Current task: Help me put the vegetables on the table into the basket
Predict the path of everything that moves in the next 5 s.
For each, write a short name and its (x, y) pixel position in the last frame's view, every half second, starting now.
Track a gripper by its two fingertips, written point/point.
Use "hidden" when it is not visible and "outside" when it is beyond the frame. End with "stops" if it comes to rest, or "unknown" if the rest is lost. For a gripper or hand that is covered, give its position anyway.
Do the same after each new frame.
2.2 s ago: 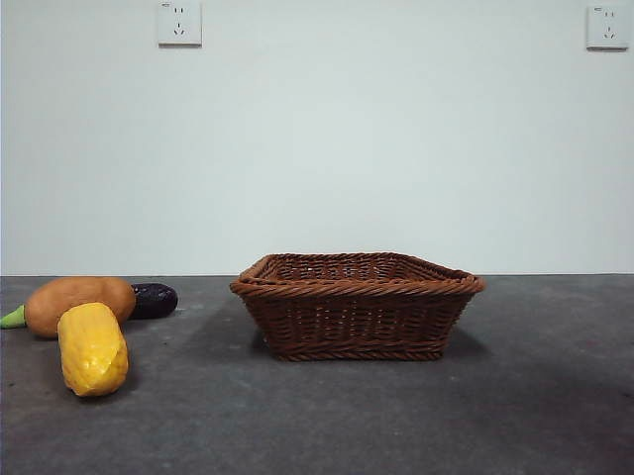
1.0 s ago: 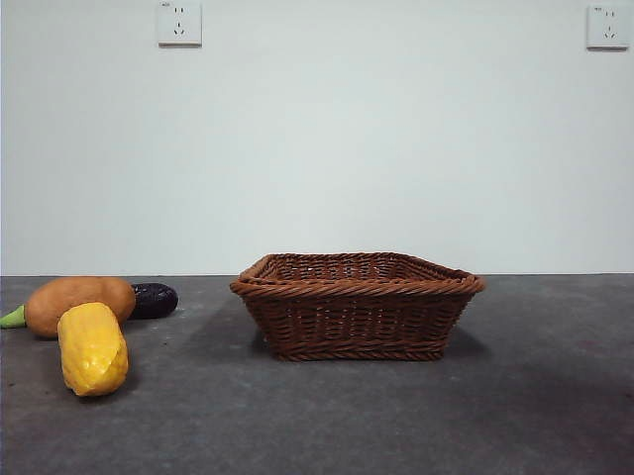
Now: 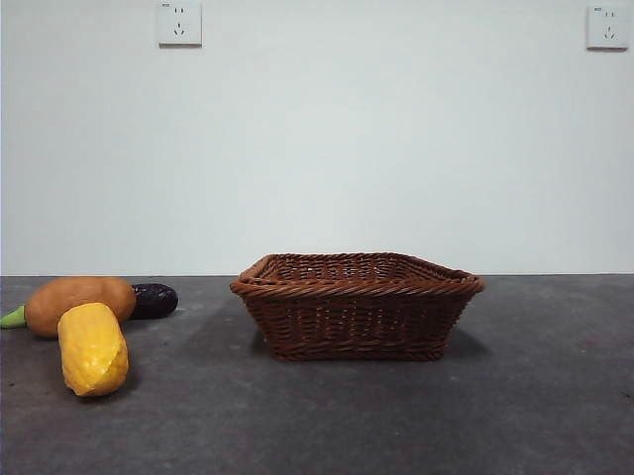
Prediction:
brown wicker basket: (358, 306) (358, 306) (358, 306) (358, 306) (358, 306) (358, 306) (358, 306) (379, 252) (444, 138) (463, 123) (458, 112)
left gripper: outside outside outside outside outside (4, 28)/(0, 71) (6, 31)/(0, 74) (8, 54)/(0, 97) (42, 125)/(0, 169) (126, 252)/(14, 298) (162, 318)/(47, 353)
right gripper: outside outside outside outside (491, 77)/(570, 134) (407, 206)/(483, 231) (404, 283)/(449, 293) (421, 234)/(438, 237) (470, 119)/(486, 123) (487, 107)/(503, 111) (488, 102)/(503, 106)

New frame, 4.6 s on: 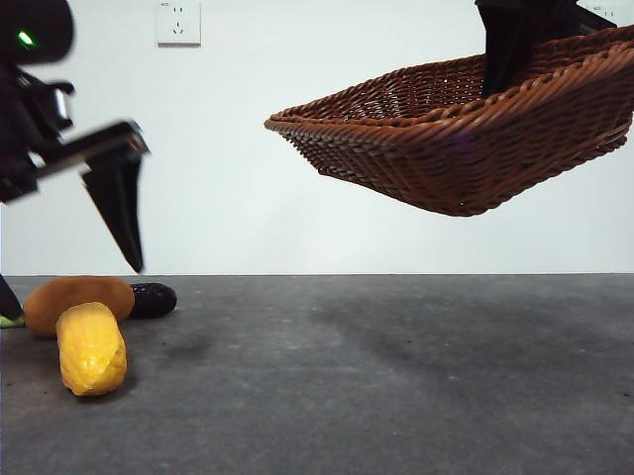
brown wicker basket: (464, 124) (457, 111) (457, 123) (452, 140) (385, 231) (348, 242) (334, 241) (382, 225) (409, 173) (426, 150) (431, 153)
yellow corn cob: (92, 349) (92, 347) (92, 247) (95, 144) (171, 35) (357, 163) hidden hidden hidden hidden hidden
left gripper: (139, 271)/(17, 318) (165, 323)/(52, 356) (146, 237)/(59, 251) (134, 147)/(69, 144) (219, 18)/(131, 22) (369, 200)/(303, 196) (398, 194)/(312, 200) (214, 59)/(158, 73) (113, 130)/(75, 131) (97, 262)/(68, 255) (100, 313)/(80, 303)
right gripper: (488, 109)/(504, 113) (487, 101)/(503, 105) (487, 112)/(503, 116) (483, 128)/(499, 132) (412, 200)/(429, 204) (384, 200)/(401, 204) (376, 198)/(393, 202) (409, 190)/(426, 194) (444, 143)/(461, 147) (463, 118)/(480, 122) (465, 119)/(482, 123)

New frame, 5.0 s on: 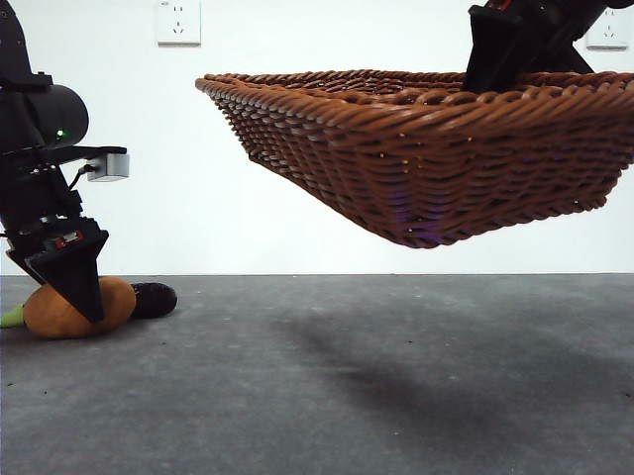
brown wicker basket: (431, 150) (421, 211) (409, 268) (340, 261) (339, 262) (386, 164) (432, 71) (431, 83) (431, 96) (419, 144) (373, 183)
brown potato: (79, 307) (114, 168) (151, 41) (266, 202) (289, 222) hidden hidden hidden hidden (416, 84) hidden
purple eggplant: (90, 305) (90, 305) (90, 305) (90, 305) (90, 305) (90, 305) (90, 305) (90, 305) (91, 278) (120, 145) (193, 0)
left gripper: (98, 320)/(79, 309) (134, 172)/(97, 168) (173, 38)/(119, 40) (287, 214)/(248, 209) (296, 199)/(246, 207) (208, 217)/(167, 217) (123, 236)/(93, 229) (130, 292)/(107, 285) (122, 284)/(110, 278) (124, 195)/(113, 191) outside
right gripper: (466, 117)/(482, 121) (446, 174)/(463, 177) (426, 228)/(443, 230) (374, 218)/(391, 222) (372, 218)/(389, 222) (430, 131)/(446, 135) (485, 48)/(501, 52) (485, 62)/(501, 66) (485, 73)/(501, 77) (468, 124)/(484, 128) (416, 178)/(433, 182)

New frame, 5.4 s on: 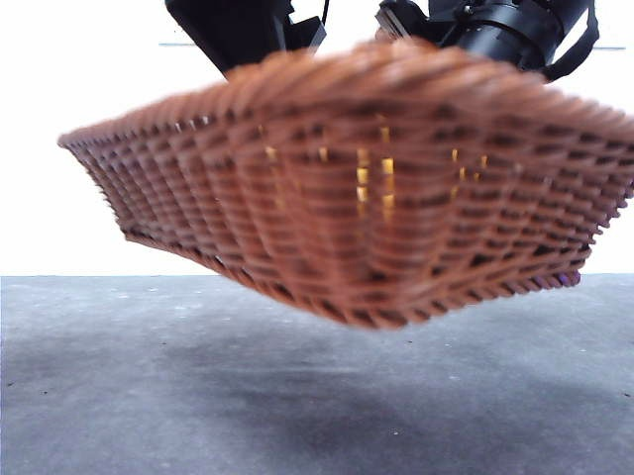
brown wicker basket: (358, 183) (352, 216) (384, 209) (447, 217) (529, 266) (527, 315) stops
brown potato: hidden hidden (330, 179) (391, 197) (483, 245) (489, 292) stops
purple eggplant: hidden hidden hidden (454, 199) (538, 210) hidden hidden hidden hidden hidden hidden
left gripper: (302, 163)/(287, 158) (289, 144)/(300, 153) outside outside outside outside outside outside outside outside outside
right gripper: (398, 183)/(415, 187) (393, 192)/(410, 196) (415, 178)/(430, 182) (477, 186)/(493, 191) (563, 245)/(578, 249) (556, 291)/(593, 299) (542, 280)/(607, 293) outside outside outside outside

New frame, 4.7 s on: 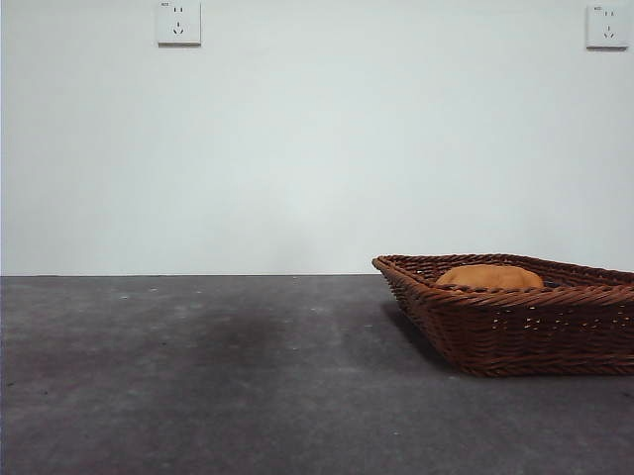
right gripper: outside (624, 59)/(632, 109) (600, 41)/(632, 95) (593, 37)/(632, 91) (593, 37)/(632, 91) (593, 37)/(632, 91) outside outside outside outside outside

